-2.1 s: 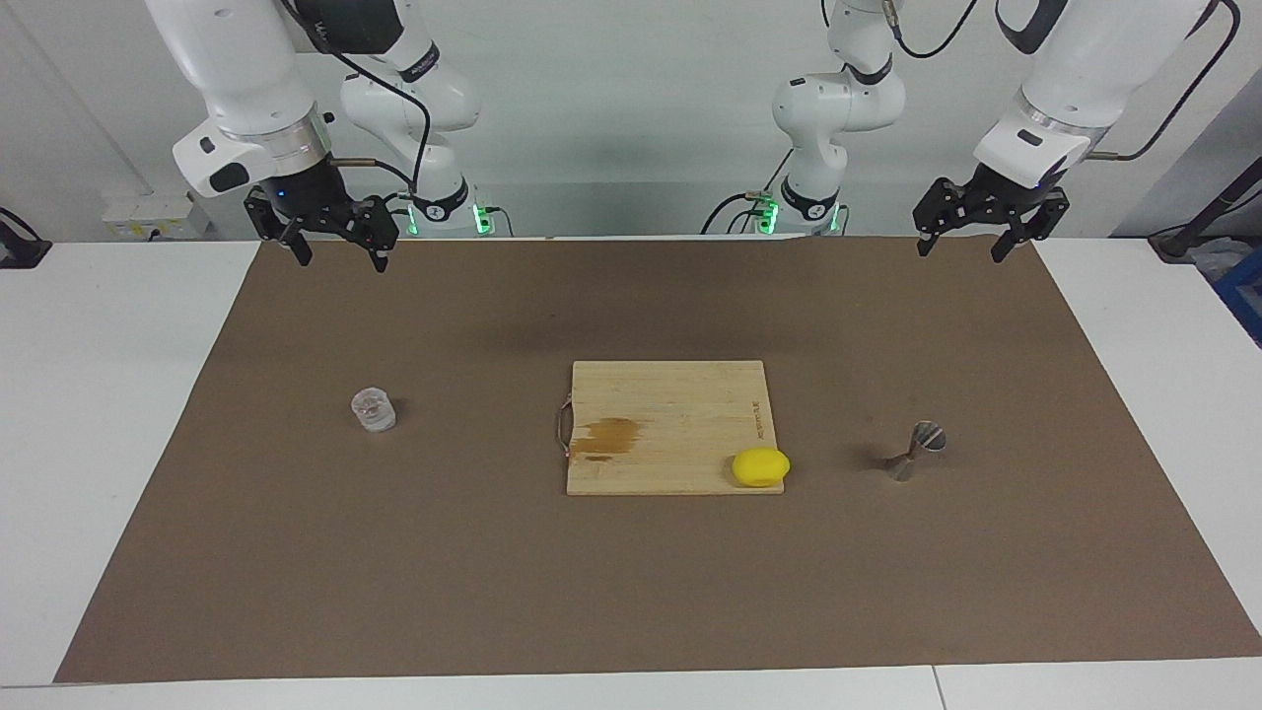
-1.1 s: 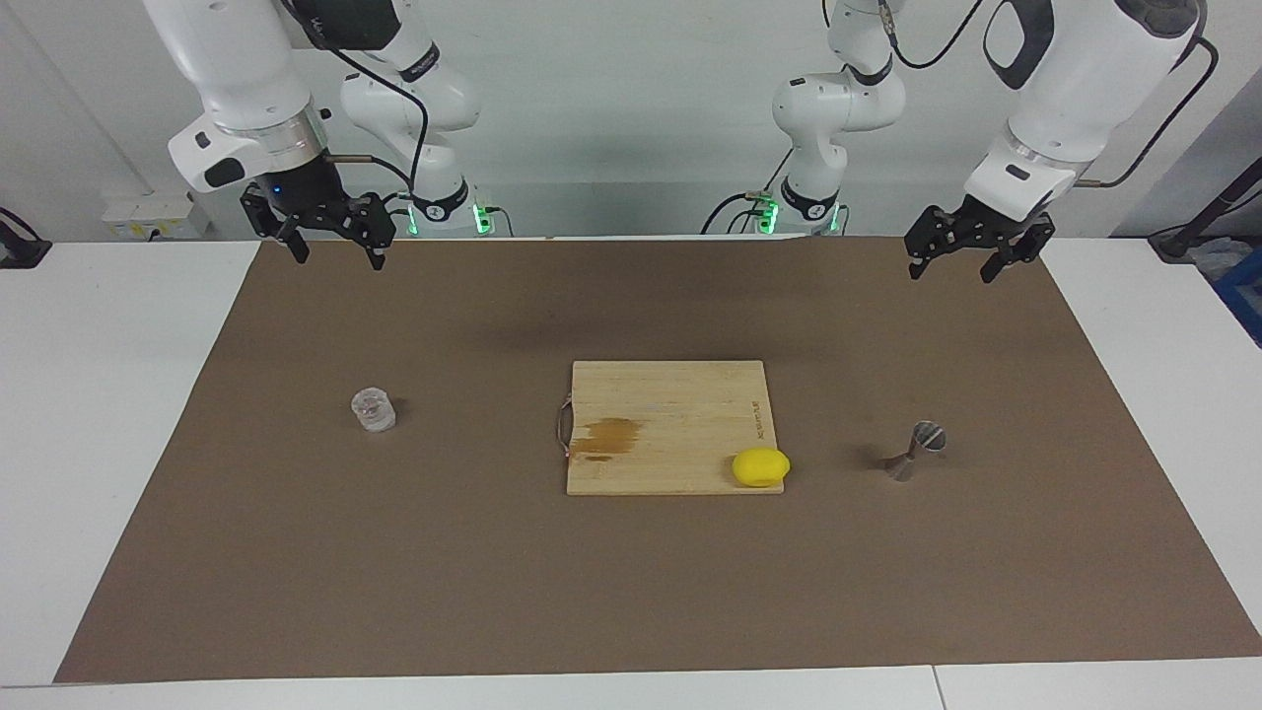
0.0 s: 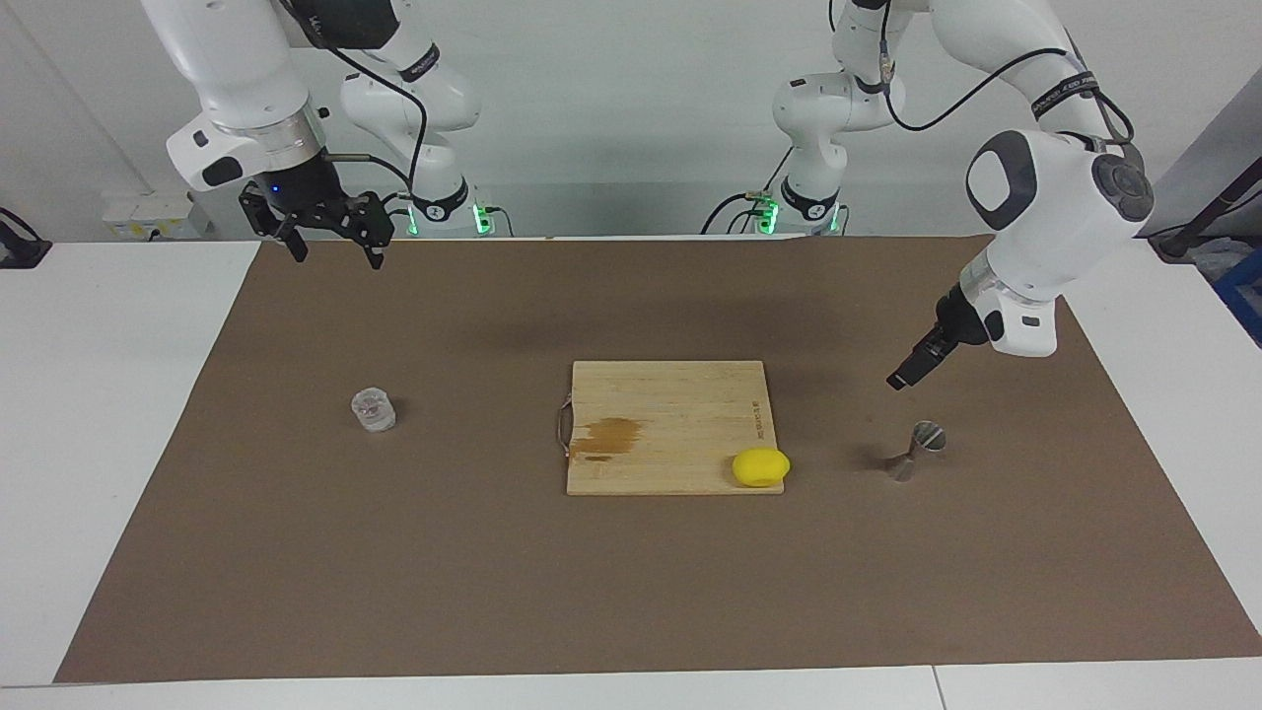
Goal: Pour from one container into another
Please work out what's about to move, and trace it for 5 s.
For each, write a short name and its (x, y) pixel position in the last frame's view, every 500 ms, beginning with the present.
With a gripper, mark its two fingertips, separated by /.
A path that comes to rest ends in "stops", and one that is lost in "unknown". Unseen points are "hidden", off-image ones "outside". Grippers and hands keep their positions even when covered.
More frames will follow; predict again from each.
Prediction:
metal jigger: (917, 450) (917, 450) (917, 450) (917, 450) (917, 450) (917, 450) (917, 450) (917, 450) (914, 449) (889, 442) (852, 429)
robot's left gripper: (897, 383)/(924, 351) (939, 386)/(937, 345) (1004, 406)/(965, 361) (991, 422)/(945, 379) (971, 426)/(925, 383) (956, 441)/(908, 398) (959, 451)/(909, 410) (956, 455)/(905, 416) (948, 456)/(906, 425) (934, 452)/(906, 431) (878, 434)/(854, 409)
robot's right gripper: (305, 256)/(376, 263) (304, 256)/(373, 264) (269, 265)/(327, 284) (264, 269)/(299, 302) (271, 280)/(276, 322) (285, 287)/(273, 335) (299, 319)/(284, 368) (303, 360)/(293, 406) (314, 358)/(304, 404) (316, 358)/(307, 404) (324, 368)/(314, 415)

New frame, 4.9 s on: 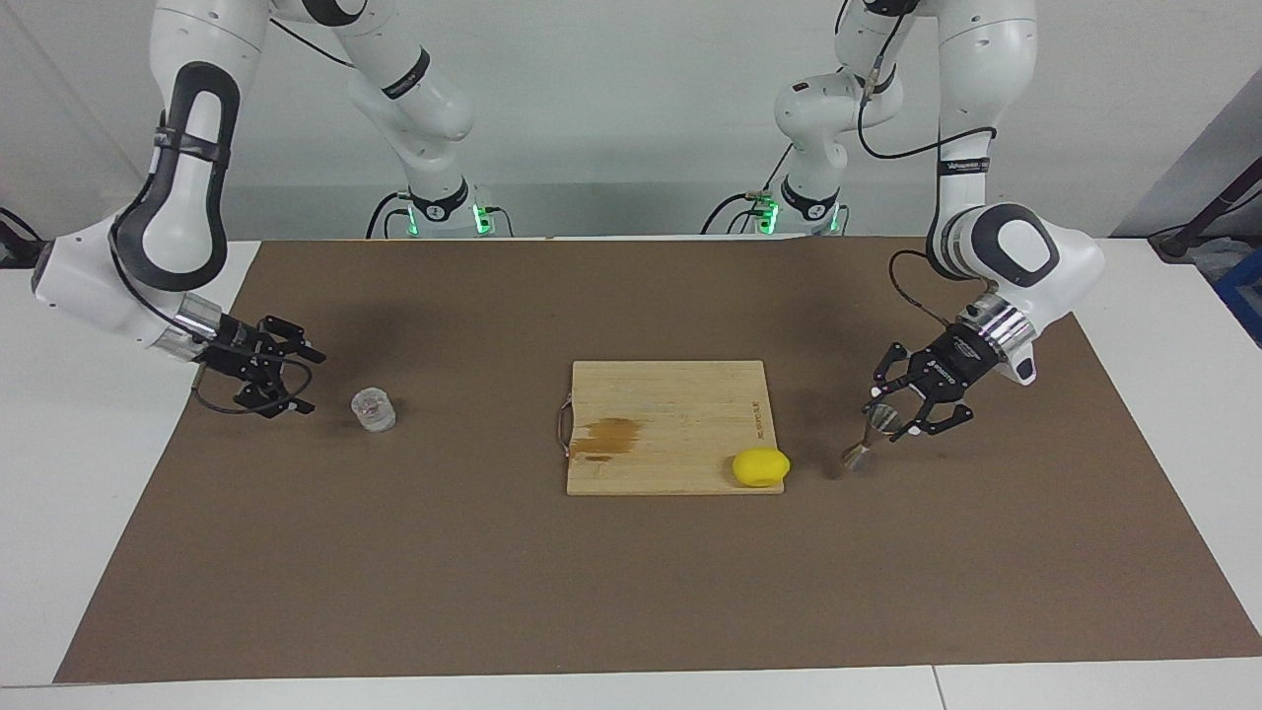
metal jigger: (870, 436) (780, 407) (704, 400) (640, 400) (617, 421) stops
small clear cup: (373, 410) (373, 410) (373, 410) (373, 410) (373, 410) (373, 410) (373, 410) (373, 410) (373, 406) (412, 406) (461, 406)
robot's left gripper: (893, 440)/(868, 415) (798, 406)/(778, 378) (692, 394)/(672, 367) (652, 403)/(631, 380) (626, 427)/(605, 403) (622, 430)/(601, 406) (622, 430)/(603, 407) (623, 431)/(603, 407) (636, 434)/(598, 391) (629, 412)/(592, 365) (664, 420)/(640, 370)
robot's right gripper: (323, 363)/(313, 410) (334, 387)/(326, 434) (356, 391)/(348, 438) (368, 388)/(360, 434) (371, 389)/(363, 434) (377, 389)/(370, 434) (383, 391)/(377, 433) (388, 402)/(384, 426) (387, 400)/(383, 425) (426, 396)/(420, 425) (474, 400)/(467, 430)

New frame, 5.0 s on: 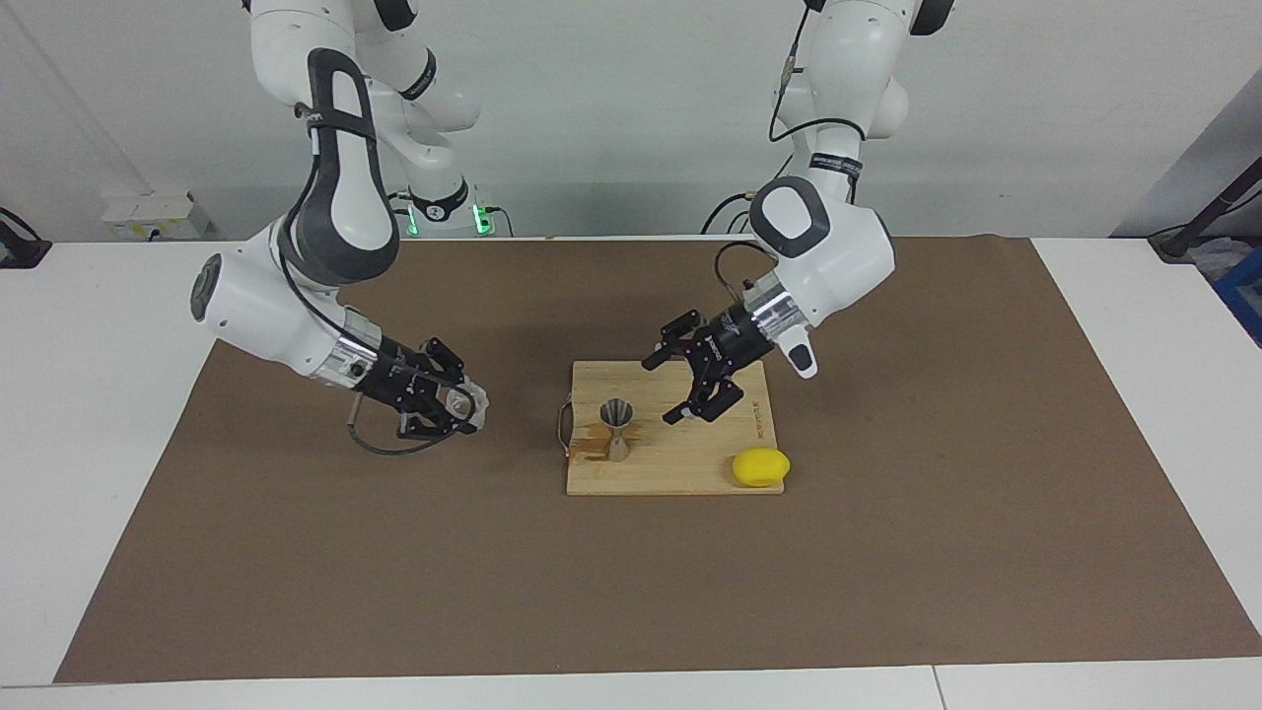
small clear cup: (465, 406) (514, 402) (566, 403) (589, 406) (592, 412) (585, 416) (582, 416) (578, 416) (581, 414) (582, 411) (553, 418)
robot's left gripper: (668, 420)/(646, 371) (742, 423)/(739, 379) (824, 427)/(848, 398) (894, 379)/(952, 376) (923, 305)/(987, 307) (931, 262)/(997, 266) (933, 264)/(1000, 267) (938, 253)/(1006, 256) (932, 253)/(997, 253) stops
robot's right gripper: (478, 399)/(472, 429) (524, 398)/(518, 429) (571, 401)/(567, 431) (581, 402)/(580, 431) (583, 408)/(586, 436) (586, 407)/(592, 433) (581, 409)/(589, 434) (580, 406)/(587, 431) (584, 404)/(589, 431) (582, 406)/(583, 434) (561, 414)/(559, 444)

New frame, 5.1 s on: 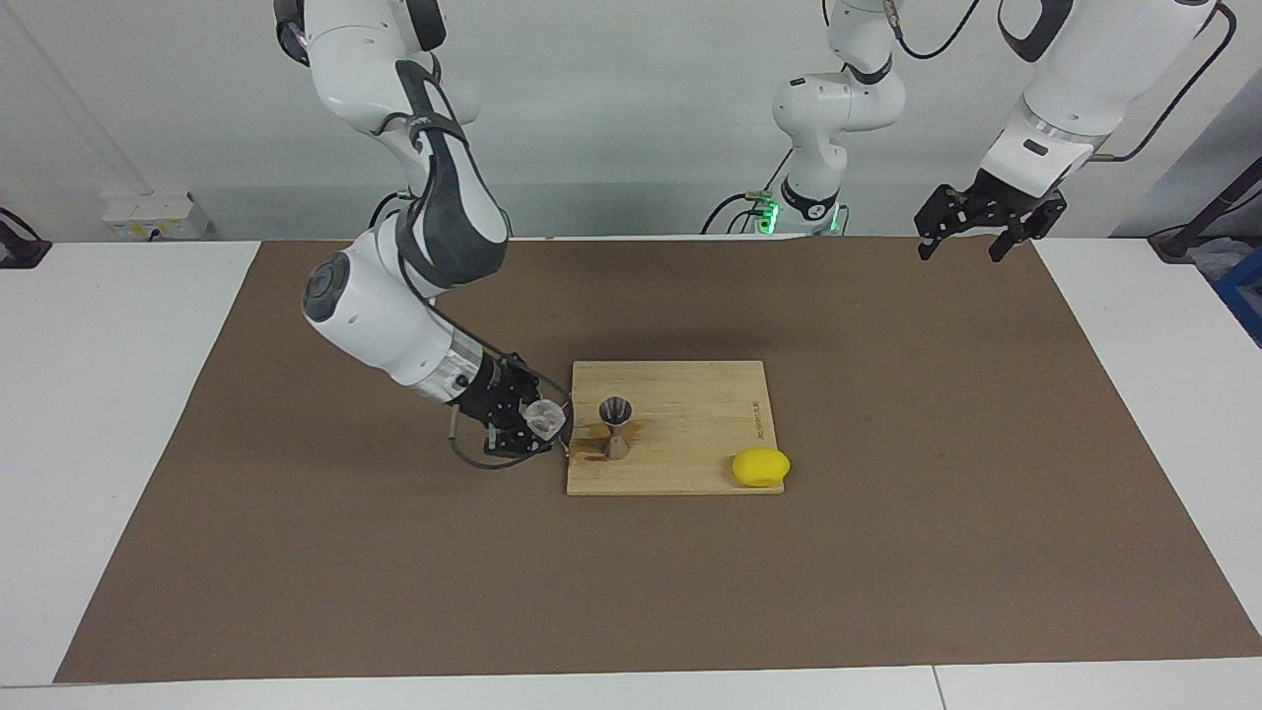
small clear cup: (544, 420) (464, 420) (418, 414) (394, 412) (383, 413) stops
robot's right gripper: (548, 417)/(546, 448) (479, 416)/(474, 444) (434, 407)/(430, 433) (408, 406)/(404, 431) (398, 404)/(393, 430) (386, 393)/(376, 437) (347, 379)/(346, 419) (348, 368)/(381, 393) (380, 362)/(431, 376) (339, 295)/(399, 307) (306, 253)/(371, 267)

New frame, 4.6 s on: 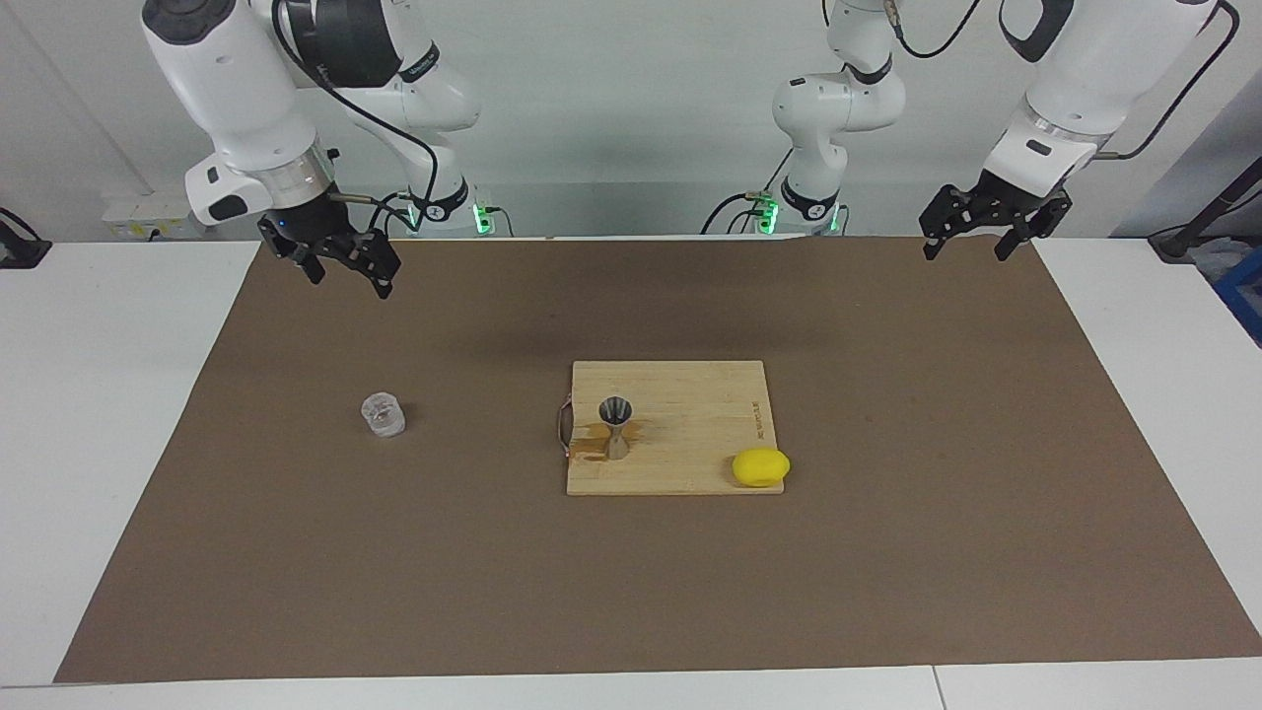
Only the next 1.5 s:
robot's right gripper: (321, 278)/(384, 291) (307, 253)/(373, 267) stops

